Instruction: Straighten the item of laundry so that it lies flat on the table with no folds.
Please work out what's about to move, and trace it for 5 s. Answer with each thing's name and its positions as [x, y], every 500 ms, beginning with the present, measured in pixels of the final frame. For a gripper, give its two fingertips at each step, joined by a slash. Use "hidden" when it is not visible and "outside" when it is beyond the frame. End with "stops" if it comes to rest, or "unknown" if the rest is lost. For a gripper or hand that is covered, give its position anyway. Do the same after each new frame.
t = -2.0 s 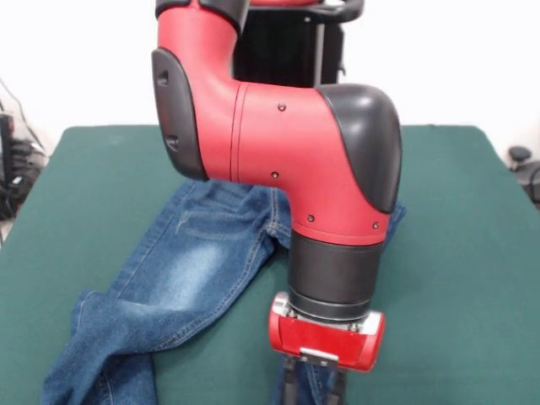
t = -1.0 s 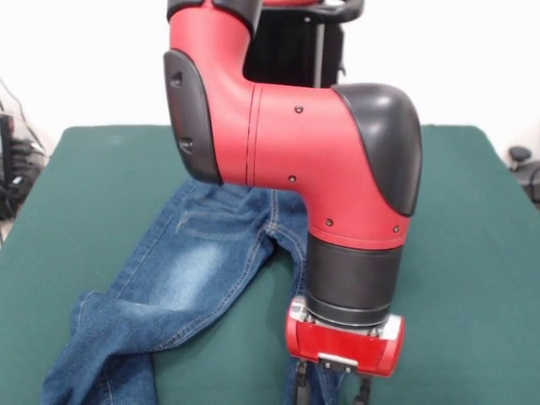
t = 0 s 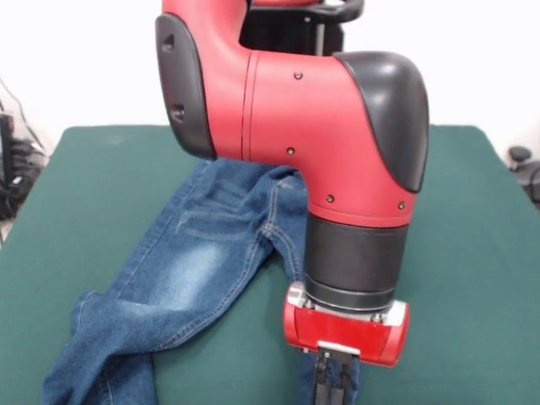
blue denim jeans: [247, 273] [240, 272] [227, 272] [223, 272] stops
gripper: outside [293, 391]/[293, 391] [160, 366]/[160, 366] [148, 376]/[115, 362] [192, 383]/[157, 371] [268, 322]/[227, 313] [310, 232]/[267, 225] [294, 195]/[256, 188] [280, 196]/[247, 190] [284, 216]/[253, 210] [290, 222]/[262, 217]

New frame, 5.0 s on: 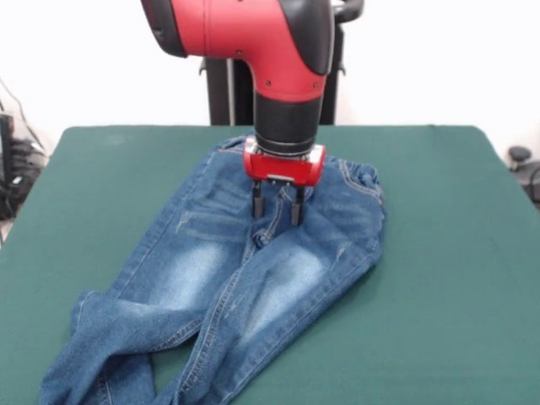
blue denim jeans: [221, 272] [221, 272] [223, 270] [248, 256] [282, 233] [291, 225] stops
gripper: [290, 222]/[262, 217] [291, 227]/[263, 222] [294, 228]/[268, 221] [317, 207]/[295, 199] [361, 164]/[340, 157] [363, 151]/[340, 145] [341, 174]/[313, 168] [310, 173]/[280, 165] [278, 179]/[247, 170] [257, 209]/[227, 198] [221, 262]/[193, 250]

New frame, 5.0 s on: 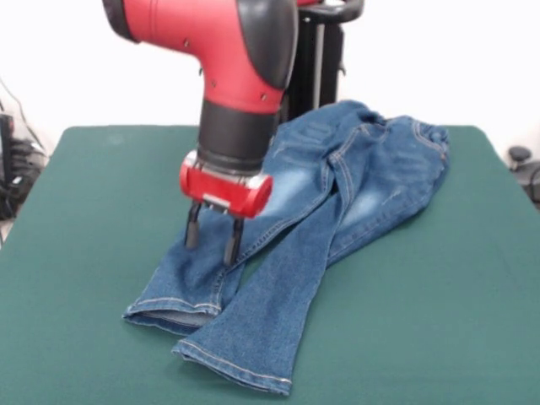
blue denim jeans: [291, 225] [290, 226] [287, 228] [271, 229] [251, 235] [243, 235] [237, 235] stops
gripper: [221, 262]/[193, 250] [205, 290]/[176, 278] [193, 293]/[163, 277] [122, 315]/[91, 296] [57, 325]/[25, 304] [34, 329]/[3, 308] [22, 323]/outside [23, 272]/outside [19, 232]/outside [16, 223]/outside [46, 227]/[20, 211]

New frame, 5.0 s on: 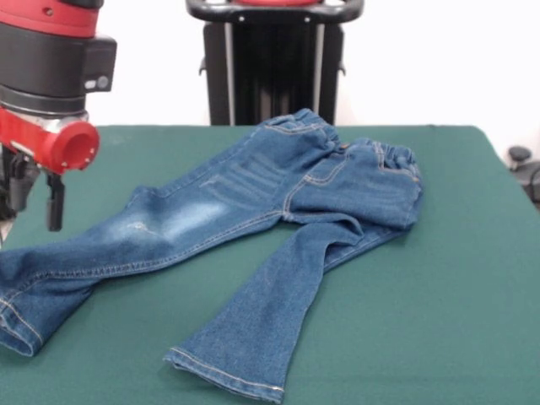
blue denim jeans: [235, 235] [235, 235] [235, 235] [235, 235] [235, 235] [234, 236] [232, 241] [231, 245] stops
gripper: [46, 227]/[20, 211] [108, 238]/[81, 225] [193, 249]/[161, 237] [255, 255]/[221, 244] [241, 288]/[208, 274] [220, 340]/[190, 325] [215, 348]/[184, 333] [171, 399]/[134, 380] [106, 399]/[70, 379] [80, 403]/[46, 384] [90, 363]/[62, 343]

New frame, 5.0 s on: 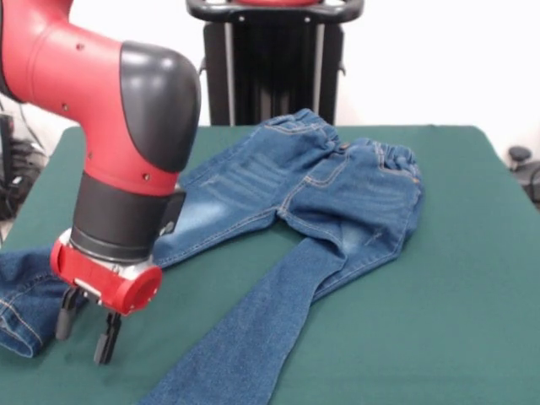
gripper: [90, 363]/[62, 343] [95, 352]/[63, 332] [120, 355]/[87, 336] [184, 359]/[151, 341] [283, 369]/[245, 353] [310, 377]/[272, 360] outside/[247, 387] outside outside outside outside

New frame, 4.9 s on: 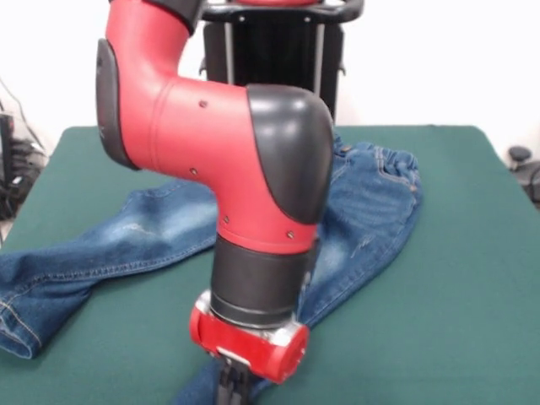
blue denim jeans: [235, 248] [229, 243] [227, 242] [227, 242] [222, 241] [218, 241] stops
gripper: outside [168, 366]/[168, 366] [138, 352]/[138, 352] [154, 356]/[154, 356] [133, 325]/[133, 325] [99, 293]/[99, 293] [106, 291]/[89, 280] [114, 298]/[92, 284] [126, 300]/[103, 287] [140, 294]/[114, 281] [157, 261]/[128, 249]

